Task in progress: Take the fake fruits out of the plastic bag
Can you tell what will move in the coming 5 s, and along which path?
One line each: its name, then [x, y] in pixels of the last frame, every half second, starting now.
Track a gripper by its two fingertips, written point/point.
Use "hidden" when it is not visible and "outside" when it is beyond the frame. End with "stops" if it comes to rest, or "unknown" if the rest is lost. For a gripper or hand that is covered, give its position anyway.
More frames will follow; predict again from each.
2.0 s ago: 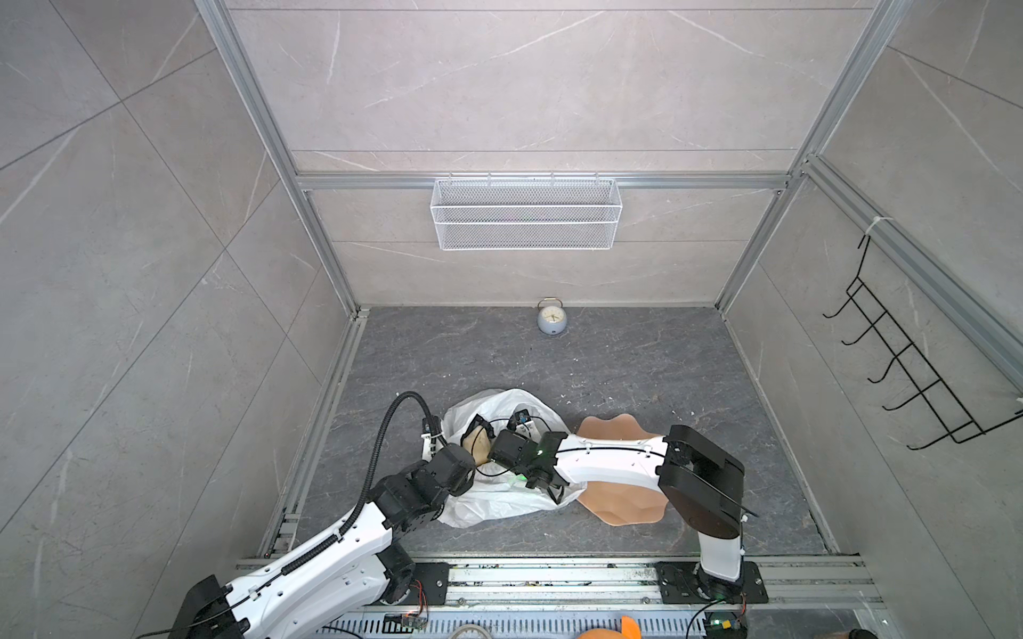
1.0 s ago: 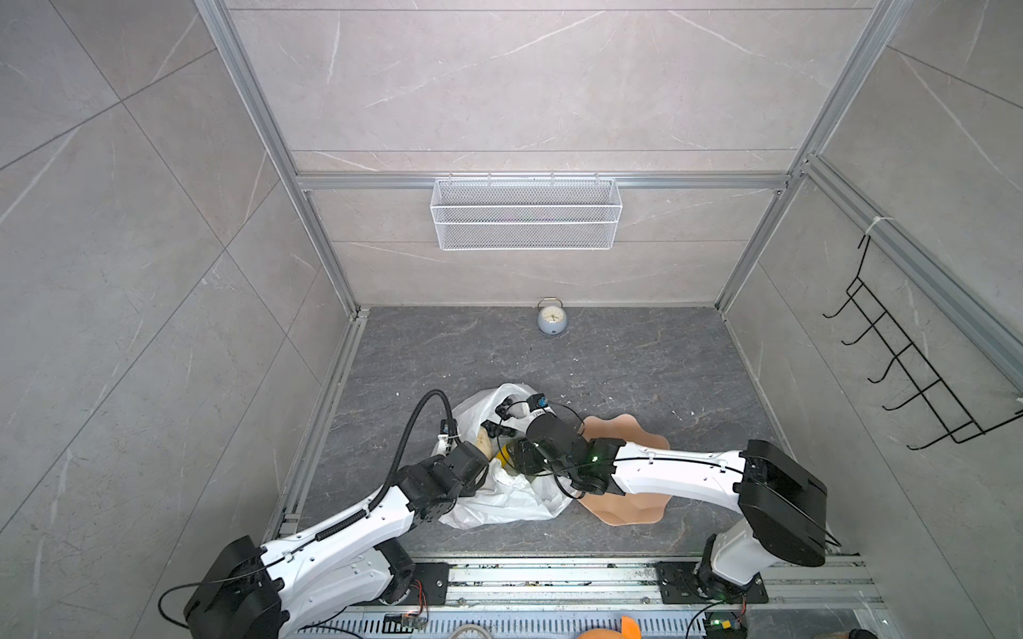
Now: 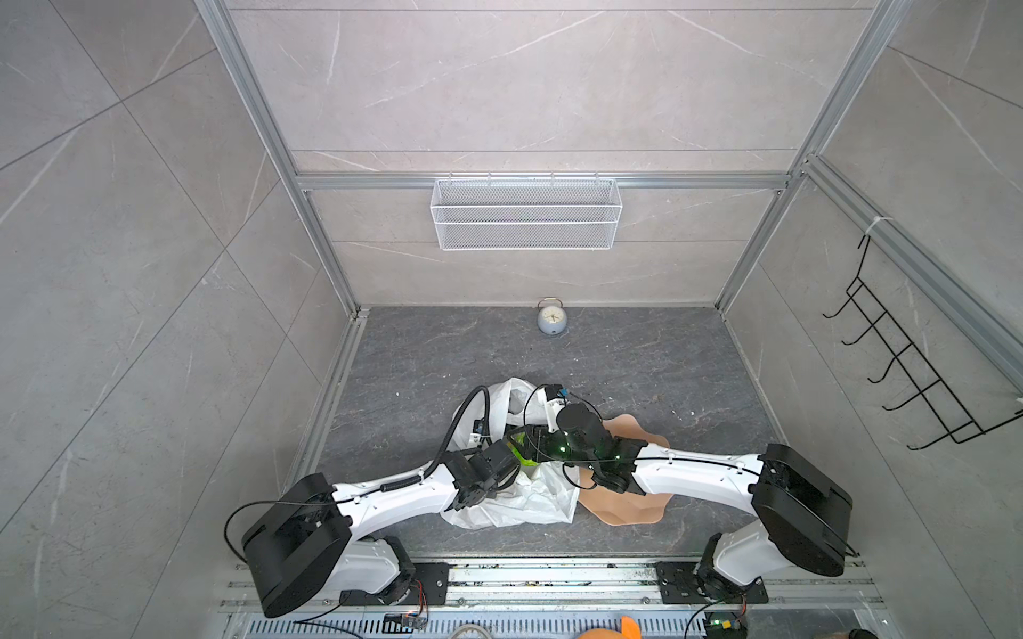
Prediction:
green round fruit: [523, 450] [525, 456] [527, 462] hidden hidden hidden hidden hidden [530, 429] [571, 410] [609, 422]
robot's right gripper: [508, 435]/[526, 433] [513, 450]/[532, 449] [510, 444]/[537, 438] [511, 453]/[537, 443] [510, 458]/[535, 447] [510, 463]/[535, 453] [504, 459]/[530, 448] [512, 456]/[533, 448] [508, 436]/[529, 429] [562, 410]/[584, 406] [602, 425]/[625, 424]

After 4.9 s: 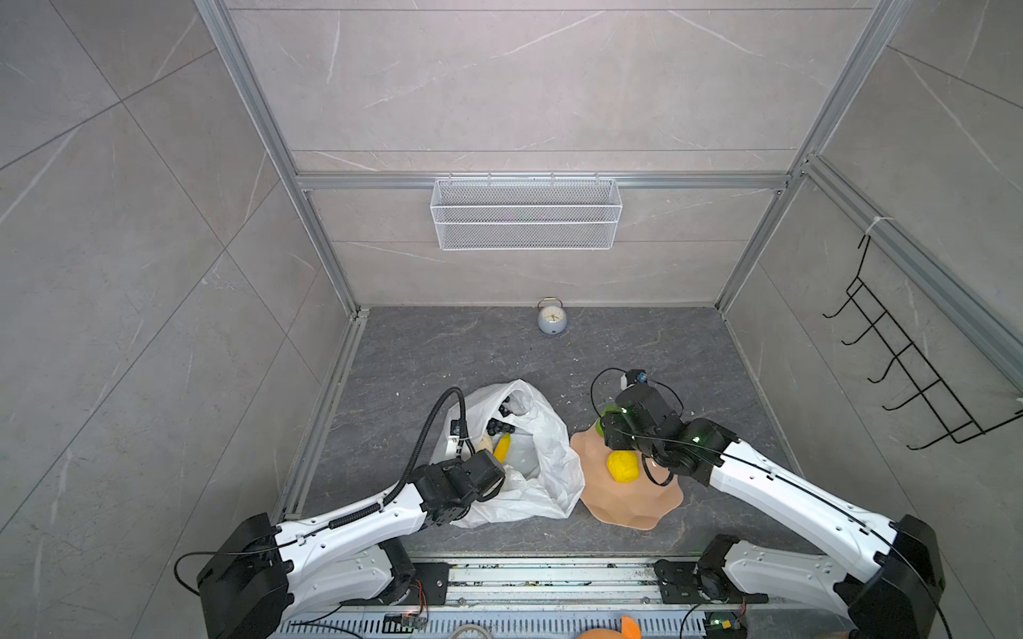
green round fruit: [609, 422] hidden hidden [614, 454] hidden [614, 454] [614, 454] [614, 454] hidden hidden hidden
robot's left gripper: [462, 466]/[462, 466] [461, 463]/[462, 463] [465, 462]/[465, 462] [468, 460]/[469, 460] [467, 473]/[467, 473] [465, 482]/[465, 482] [459, 482]/[461, 482] [457, 486]/[464, 484] stops
robot's right gripper: [603, 422]/[626, 421] [598, 435]/[621, 433] [600, 440]/[622, 438] [598, 442]/[627, 439] [543, 433]/[570, 425] [497, 463]/[520, 455] [513, 504]/[531, 495] [522, 506]/[539, 495] [513, 461]/[532, 454] [498, 460]/[516, 458] [486, 457]/[505, 455]

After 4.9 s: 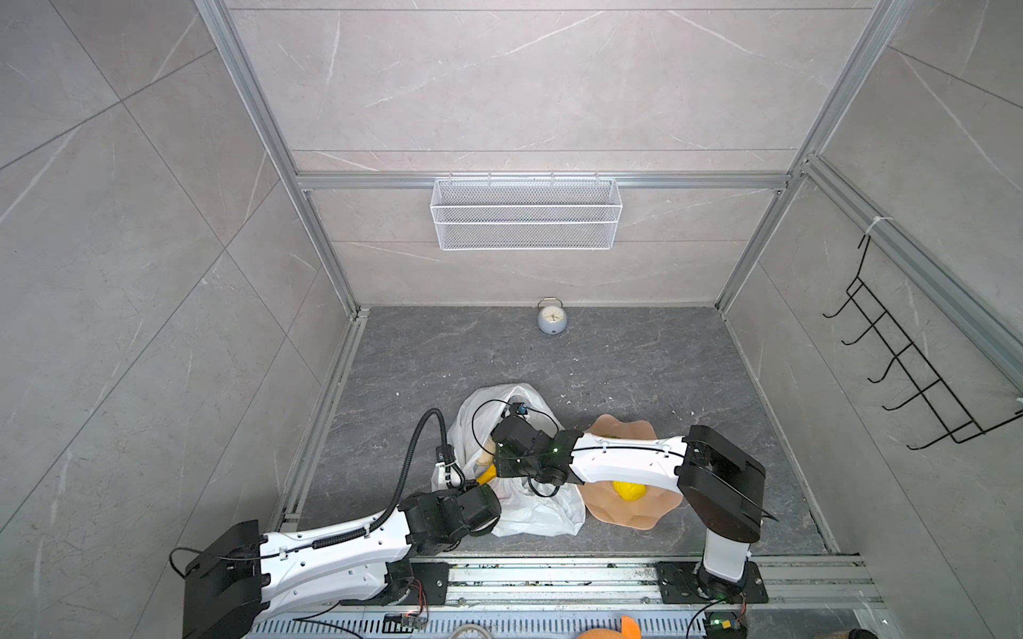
beige pear-like fruit: [484, 458] hidden hidden hidden [510, 452] [582, 427] hidden hidden hidden hidden [643, 460]
robot's right gripper: [493, 459]/[511, 458] [470, 447]/[493, 443] [463, 446]/[487, 442] [476, 448]/[496, 444] [500, 472]/[520, 463] [565, 439]/[587, 433] [639, 433]/[662, 438] [637, 446]/[659, 452] [629, 446]/[659, 453] [553, 431]/[580, 424] [475, 458]/[494, 447]

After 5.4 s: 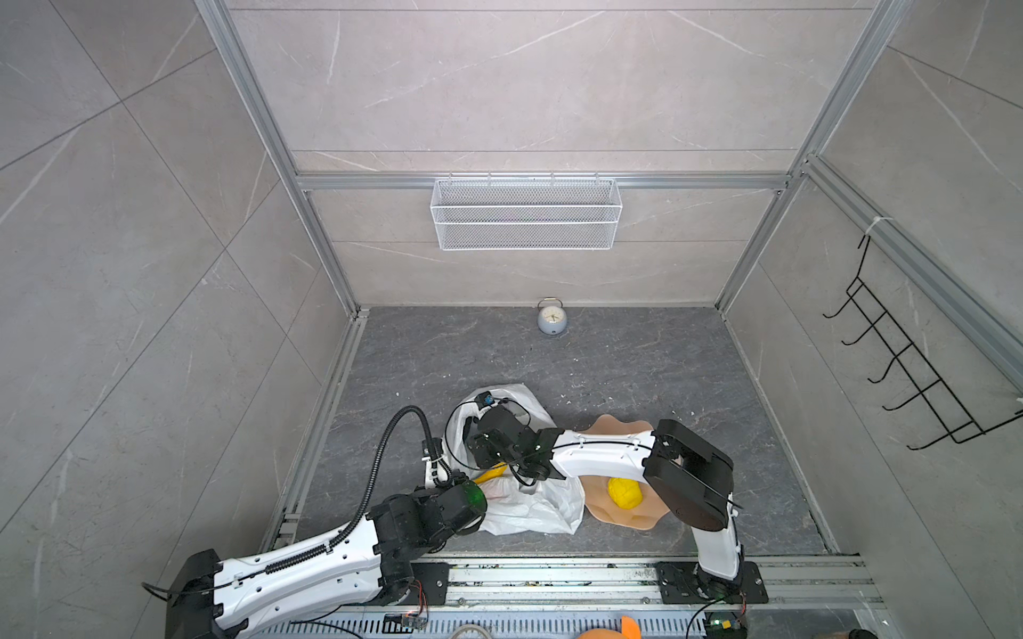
yellow banana: [496, 468] [505, 457] [505, 456] [508, 454] [507, 453] [510, 450] [510, 450] [510, 450] [510, 450] [511, 454] [514, 460]
robot's right gripper: [467, 444]/[484, 435] [492, 395]/[511, 389] [520, 388]/[539, 382] [508, 410]/[527, 401] [498, 421]/[513, 415] [497, 406]/[509, 401] [495, 405]/[508, 400] [499, 406]/[512, 402] [501, 408]/[507, 406] stops

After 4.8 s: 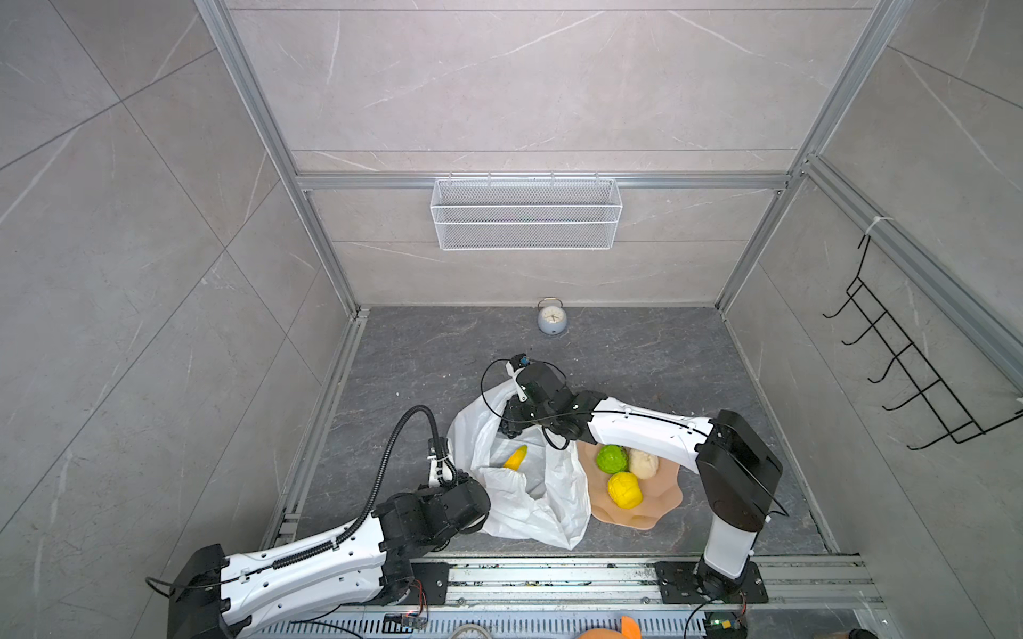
dark grape bunch: [511, 423] [510, 433] [514, 440] [515, 443] [516, 444] [532, 425] [575, 438] [591, 465] [595, 474] [591, 468] [593, 462]
robot's left gripper: [459, 474]/[465, 473] [459, 475]/[465, 473] [458, 465]/[474, 463] [467, 453]/[490, 452] [476, 434]/[477, 434] [473, 435]/[473, 435] [461, 441]/[461, 441] [450, 439]/[450, 439] stops
robot's right gripper: [507, 405]/[508, 405] [503, 404]/[503, 404] [510, 418]/[511, 418] [511, 421]/[512, 421] [511, 420]/[512, 420] [528, 398]/[529, 398] [597, 386]/[598, 385] [598, 443]/[599, 442] [602, 448]/[603, 447] [595, 426]/[595, 426] [596, 414]/[596, 414]

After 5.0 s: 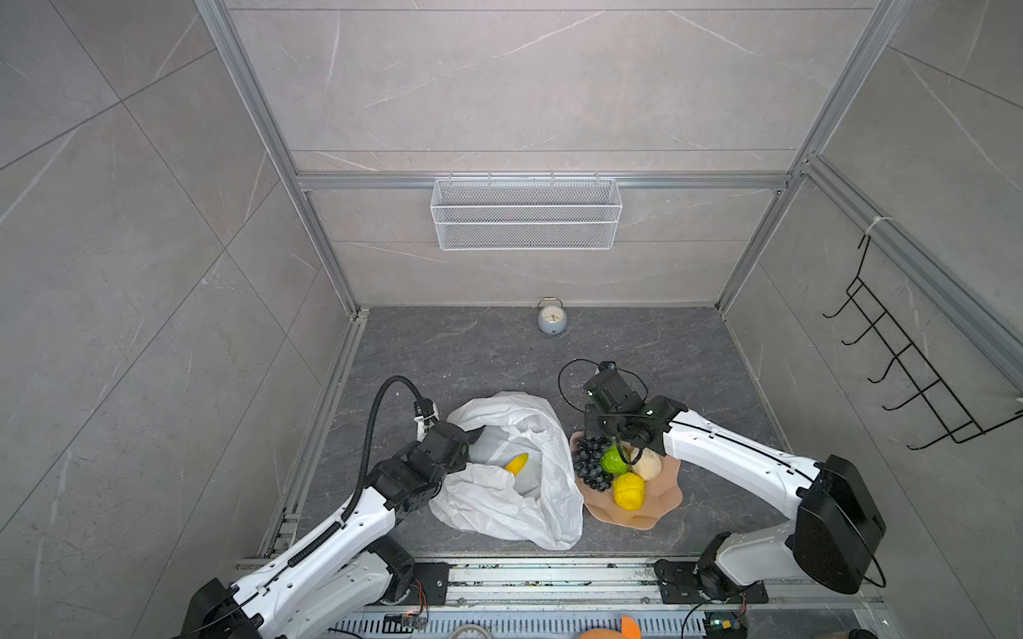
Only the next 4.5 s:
robot's left gripper: [447, 441]/[447, 441] [453, 442]/[453, 442] [449, 448]/[449, 448] [451, 468]/[451, 468] [449, 464]/[449, 464] stops
robot's right gripper: [596, 414]/[596, 414] [590, 414]/[610, 412] [522, 445]/[542, 434] [504, 474]/[523, 465] [486, 475]/[505, 468] [461, 453]/[484, 445] [454, 431]/[481, 425] stops

